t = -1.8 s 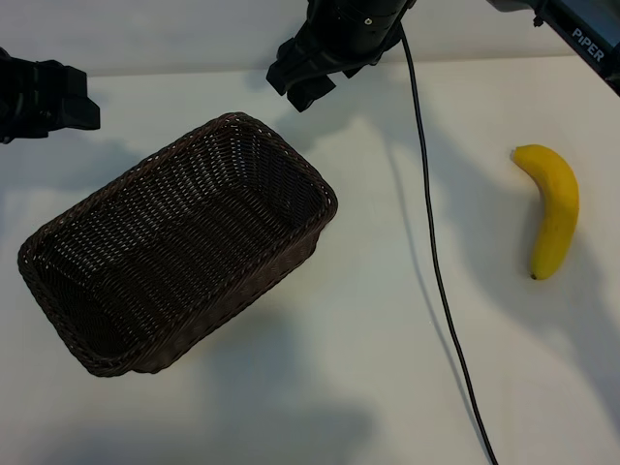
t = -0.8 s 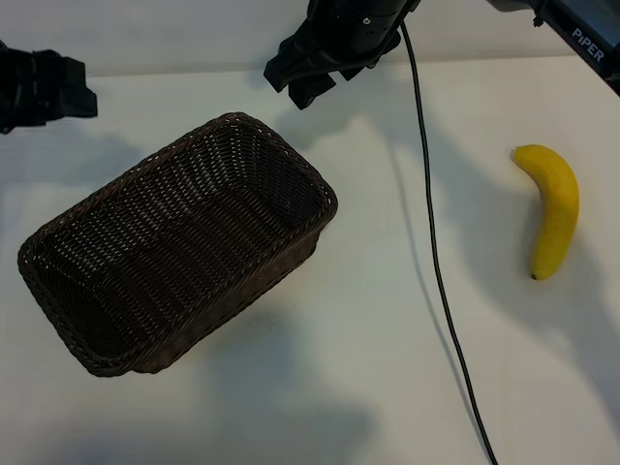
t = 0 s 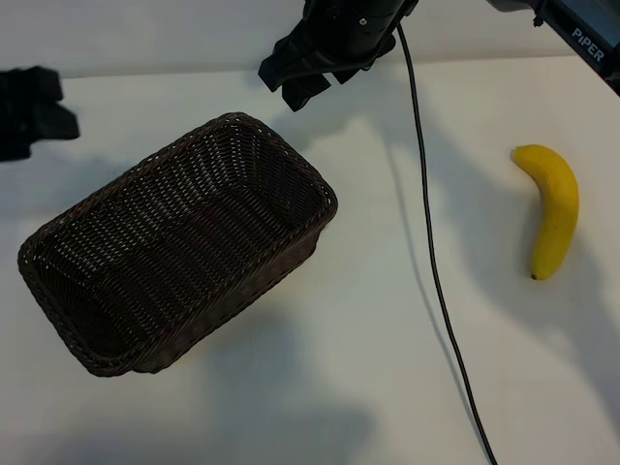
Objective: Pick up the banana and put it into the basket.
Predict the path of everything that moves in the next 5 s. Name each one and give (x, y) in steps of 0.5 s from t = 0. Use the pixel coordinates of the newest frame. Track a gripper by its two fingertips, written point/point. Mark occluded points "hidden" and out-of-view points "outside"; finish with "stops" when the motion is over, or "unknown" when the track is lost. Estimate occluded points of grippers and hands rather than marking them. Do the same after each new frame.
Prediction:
dark brown wicker basket: (177, 244) (177, 244) (177, 244) (177, 244) (177, 245) (173, 251) (177, 259) (201, 269) (220, 270) (231, 258) (240, 246)
robot's left gripper: (28, 142)/(74, 124) outside/(32, 241) (10, 333)/(54, 301) (27, 343)/(67, 311) (40, 342)/(78, 309) (54, 341)/(78, 318) (61, 333)/(71, 324) (89, 326)/(99, 318) (97, 312)/(108, 306) (101, 269)/(112, 264) (116, 268)/(126, 265)
robot's right gripper: (294, 100)/(334, 77) (293, 101)/(332, 78) (291, 101)/(330, 79) (290, 101)/(329, 79) (290, 101)/(329, 79) (286, 102)/(325, 81) (281, 104)/(320, 83) stops

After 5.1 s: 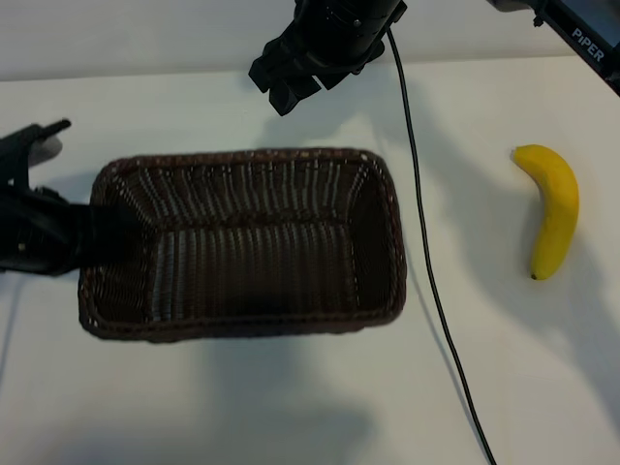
dark brown wicker basket: (243, 244) (249, 213) (265, 186) (275, 187) (269, 201) (269, 204) (272, 207) stops
robot's left gripper: (119, 254)/(129, 250) (128, 208)/(139, 205) (155, 191)/(164, 188) (164, 198)/(172, 194) (158, 210)/(167, 206) (159, 211)/(168, 208) (153, 215)/(181, 203) (142, 215)/(178, 200) (85, 212)/(126, 201) (62, 174)/(105, 163) (42, 109)/(88, 97)
robot's right gripper: (281, 104)/(320, 83) (281, 104)/(320, 83) (281, 104)/(320, 83) (281, 104)/(320, 83) (281, 104)/(320, 83) (281, 104)/(320, 83) (281, 104)/(320, 83) (281, 104)/(320, 83) (281, 104)/(320, 83) (280, 104)/(320, 83) (308, 62)/(351, 39)

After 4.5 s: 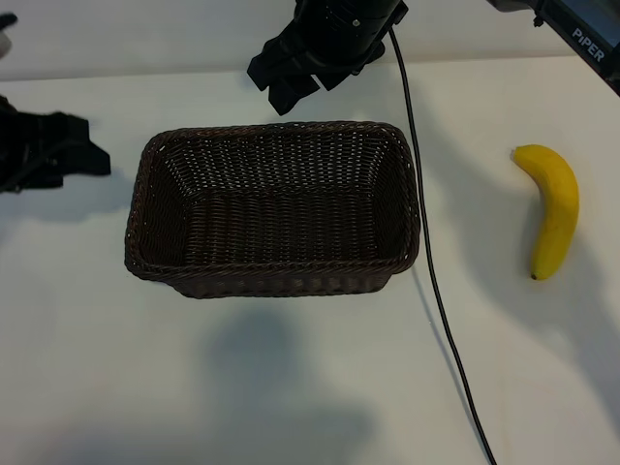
robot's left gripper: (62, 177)/(106, 166) (42, 109)/(88, 97) (45, 113)/(90, 100) (45, 111)/(89, 98) (44, 110)/(89, 98) (45, 110)/(89, 98) (45, 111)/(90, 99) (45, 113)/(90, 101) stops
robot's right gripper: (280, 104)/(320, 83) (305, 66)/(348, 43) (402, 24)/(449, 7) (501, 18)/(547, 4) (545, 91)/(590, 79) (567, 148)/(615, 138) (548, 177)/(593, 168) (543, 179)/(587, 170) (535, 208)/(577, 200) (541, 207)/(570, 202) (542, 211)/(572, 206)

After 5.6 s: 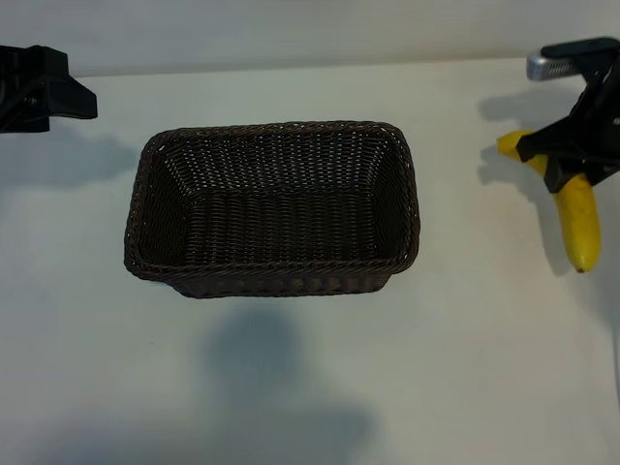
yellow banana: (563, 190) (539, 167) (470, 163) (415, 171) (377, 185) (342, 187) (307, 192) (294, 195) (276, 235) (279, 246) (273, 246)
robot's right gripper: (554, 188)/(586, 182) (538, 163)/(570, 158) (469, 152)/(498, 142) (385, 177)/(412, 161) (368, 187)/(383, 161) (340, 189)/(353, 162) (303, 197)/(313, 167) (289, 199)/(297, 169) (272, 242)/(278, 212) (273, 253)/(279, 224) (263, 239)/(276, 194)

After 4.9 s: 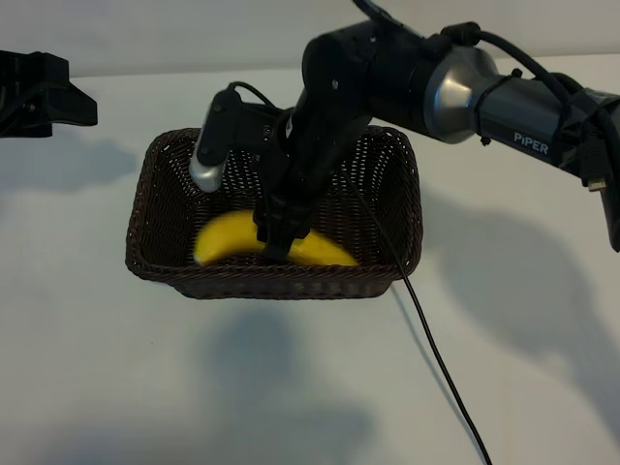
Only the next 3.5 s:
robot's right gripper: (267, 239)/(277, 203) (254, 217)/(272, 170) (284, 181)/(309, 139) (311, 112)/(350, 83) (324, 93)/(366, 68) (361, 56)/(406, 34) stops

